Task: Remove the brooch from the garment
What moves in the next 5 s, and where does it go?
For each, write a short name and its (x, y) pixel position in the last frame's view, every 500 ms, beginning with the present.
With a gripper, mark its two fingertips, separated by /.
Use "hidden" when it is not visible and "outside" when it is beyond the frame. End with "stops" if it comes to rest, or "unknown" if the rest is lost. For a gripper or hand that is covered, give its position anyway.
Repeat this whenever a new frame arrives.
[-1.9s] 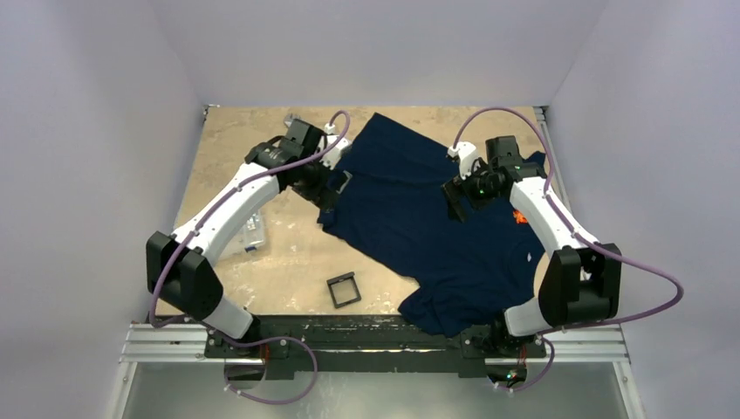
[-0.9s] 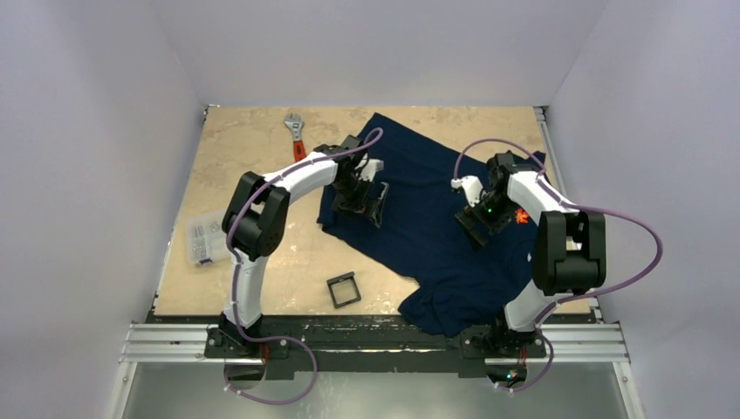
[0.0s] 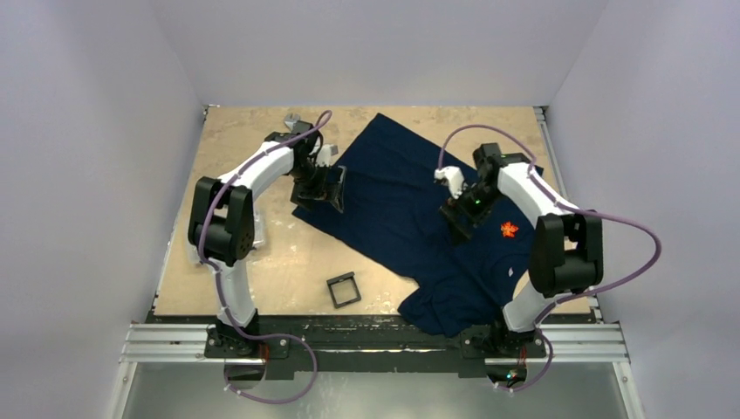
orange leaf-shaped brooch: (509, 229) (502, 231) (474, 237) (464, 240) (463, 240) (459, 240) (456, 239) (446, 232) hidden hidden hidden
navy blue shirt: (428, 219) (425, 219) (413, 220) (408, 221) stops
robot's left gripper: (315, 212)/(342, 212) (321, 209)/(347, 211) (314, 205)/(340, 206) (337, 206)/(359, 212) (348, 206)/(370, 215) (347, 202)/(369, 212) (360, 197)/(380, 216) (398, 212)/(405, 239) (430, 236)/(431, 257) (439, 235)/(439, 249) (438, 239)/(438, 240)
robot's right gripper: (451, 244)/(466, 226) (454, 243)/(463, 232) (409, 255)/(415, 244) (456, 224)/(467, 218) (465, 239)/(476, 237) (462, 241)/(469, 240) (460, 240)/(460, 240) (451, 233)/(451, 233) (446, 238)/(446, 238) stops

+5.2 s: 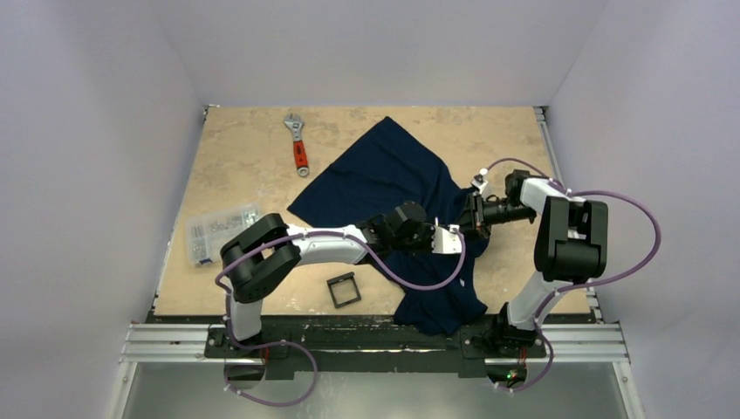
robot's left gripper: (438, 238)/(438, 238) (441, 239)/(441, 239) (444, 236)/(444, 236) (443, 241)/(443, 241) (443, 242)/(443, 242) (444, 242)/(444, 242) (444, 242)/(444, 242) (446, 240)/(446, 241) (417, 203)/(425, 217) (422, 209)/(430, 218) (433, 218)/(442, 226)
robot's right gripper: (445, 235)/(447, 239) (458, 216)/(466, 215) (462, 228)/(467, 217) (458, 243)/(460, 231) (451, 241)/(452, 232) (449, 241)/(449, 235) (450, 244)/(451, 234) (450, 242)/(450, 242) (449, 231)/(449, 231) (446, 228)/(446, 228) (448, 225)/(448, 225)

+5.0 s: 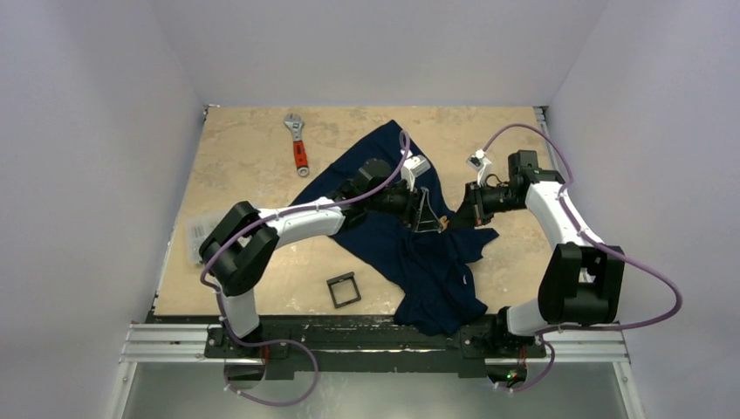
orange leaf-shaped brooch: (443, 222) (443, 220) (444, 220) (442, 224) (442, 225) (442, 226) (443, 226) (442, 227) (442, 217) (443, 206) (443, 199)
robot's left gripper: (433, 218)/(442, 226) (435, 222)/(442, 226) (439, 222)/(444, 224) (439, 224)/(444, 225) (442, 223)/(445, 224) (442, 223)/(445, 224) (441, 223)/(445, 224) (442, 219)/(448, 222) (431, 210)/(436, 214) (428, 208)/(434, 214) (426, 204)/(433, 213)
robot's right gripper: (448, 225)/(448, 225) (447, 224)/(447, 224) (447, 223)/(447, 223) (447, 226)/(447, 226) (447, 227)/(447, 227) (447, 226)/(447, 226) (448, 227)/(448, 227) (447, 226)/(447, 226) (447, 222)/(447, 222) (448, 208)/(448, 208) (449, 199)/(449, 199)

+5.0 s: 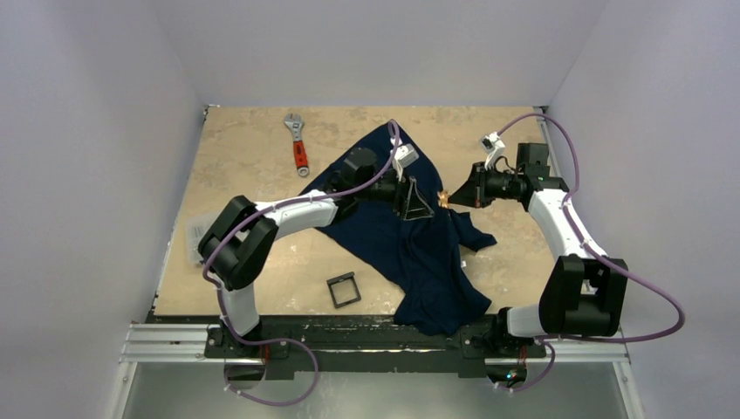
orange leaf-shaped brooch: (443, 199) (443, 199) (443, 193) (441, 189) (439, 186) (438, 184) (438, 185) (438, 186) (437, 191) (438, 195) (436, 200)
robot's left gripper: (427, 204)/(433, 214) (446, 222)/(450, 238) (450, 230)/(451, 246) (439, 231)/(439, 253) (436, 202)/(439, 239) (450, 209)/(449, 250) (452, 208)/(453, 249) (451, 202)/(455, 242) (447, 209)/(450, 247) (447, 200)/(451, 232) (428, 174)/(440, 199)
robot's right gripper: (449, 199)/(449, 199) (448, 199)/(448, 199) (448, 194)/(448, 194) (446, 183)/(446, 183) (446, 183)/(446, 183) (445, 185)/(445, 185) (444, 188)/(444, 188) (444, 190)/(444, 190) (442, 197)/(442, 197) (441, 203)/(441, 203) (440, 205)/(440, 205)

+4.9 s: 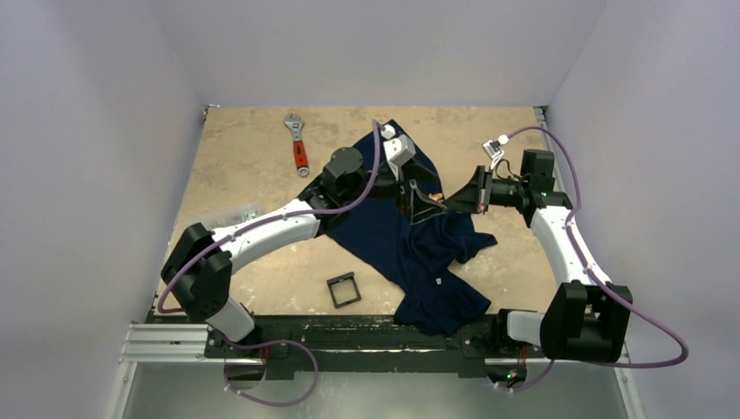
robot's left gripper: (436, 178)/(446, 206) (409, 184)/(417, 190) (424, 204)/(429, 205) (430, 207)/(433, 208) (433, 206)/(433, 206) (427, 202)/(427, 202) stops
robot's right gripper: (440, 205)/(440, 205) (439, 205)/(439, 205) (439, 207)/(439, 207) (439, 210)/(439, 210) (439, 211)/(439, 211) (443, 214)/(444, 216) (443, 201)/(451, 195) (435, 203)/(441, 199) (432, 204)/(435, 201) stops

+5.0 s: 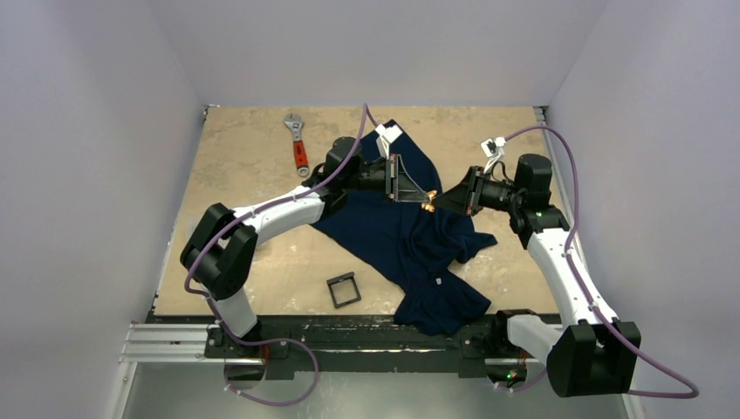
orange leaf-shaped brooch: (429, 200) (429, 201) (423, 197) (405, 190) (386, 194) (379, 234) (387, 254) (393, 245) (395, 241) stops
robot's left gripper: (428, 199)/(428, 199) (428, 200)/(428, 200) (427, 199)/(427, 199) (398, 186)/(398, 186) (383, 192)/(383, 192) (377, 237)/(377, 237) (386, 258)/(386, 258) (392, 248)/(392, 248) (394, 245)/(394, 245) (396, 245)/(396, 245) (392, 238)/(389, 247)
robot's right gripper: (433, 199)/(435, 199) (433, 200)/(435, 200) (430, 206)/(437, 201) (459, 185)/(471, 181) (442, 193)/(452, 193) (419, 208)/(421, 206) (406, 232)/(406, 225) (404, 238)/(403, 233) stops

